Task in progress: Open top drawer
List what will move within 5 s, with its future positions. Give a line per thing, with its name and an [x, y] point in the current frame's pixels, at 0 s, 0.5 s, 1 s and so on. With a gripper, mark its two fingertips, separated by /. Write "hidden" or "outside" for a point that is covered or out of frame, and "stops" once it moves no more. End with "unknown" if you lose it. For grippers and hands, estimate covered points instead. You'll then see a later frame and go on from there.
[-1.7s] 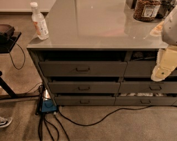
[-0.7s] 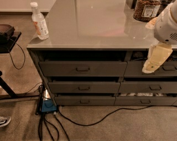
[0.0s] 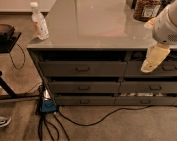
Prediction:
robot gripper: [145, 26]/[145, 71] [131, 34]/[132, 73] [121, 40]/[123, 74] [113, 44]/[115, 74] [105, 48]/[107, 75] [108, 56]/[107, 85] [112, 60]/[109, 90] [115, 58]/[109, 87] [112, 51]/[105, 76] [109, 52]/[101, 78] [106, 54]/[99, 79]

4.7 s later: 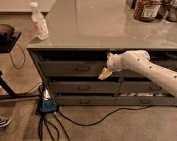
robot gripper: [108, 53]/[100, 78] [105, 54]/[99, 79] [103, 55]/[97, 80] [102, 57]/[97, 80] [102, 57]/[99, 78] [102, 59]/[99, 73] [101, 60]/[99, 72] [101, 60]/[99, 72] [102, 60]/[100, 72] [101, 61]/[99, 73] [101, 64]/[98, 75]

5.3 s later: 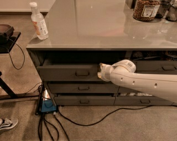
robot gripper: [101, 64]/[98, 74] [97, 65]/[96, 75] [96, 66]/[95, 76] [96, 67]/[95, 76] [96, 67]/[95, 75] [96, 68]/[95, 75] [96, 68]/[95, 76] [96, 69]/[95, 77] [96, 69]/[95, 77] [96, 69]/[95, 79] [96, 69]/[95, 83]

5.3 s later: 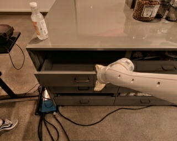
robot gripper: [97, 66]/[96, 90] [96, 64]/[98, 87] [99, 61]/[101, 80] [104, 58]/[105, 70] [109, 55]/[109, 60] [104, 50]/[104, 55] [99, 45]/[99, 49] [99, 46]/[99, 50] [100, 47]/[100, 51] [100, 50]/[100, 54] [100, 56]/[100, 60]

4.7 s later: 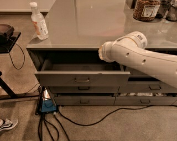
robot gripper: [100, 51]/[100, 55] [100, 59]/[100, 63] [102, 62]/[102, 66] [103, 62]/[103, 65] [104, 62]/[104, 66] [104, 64]/[104, 67] stops

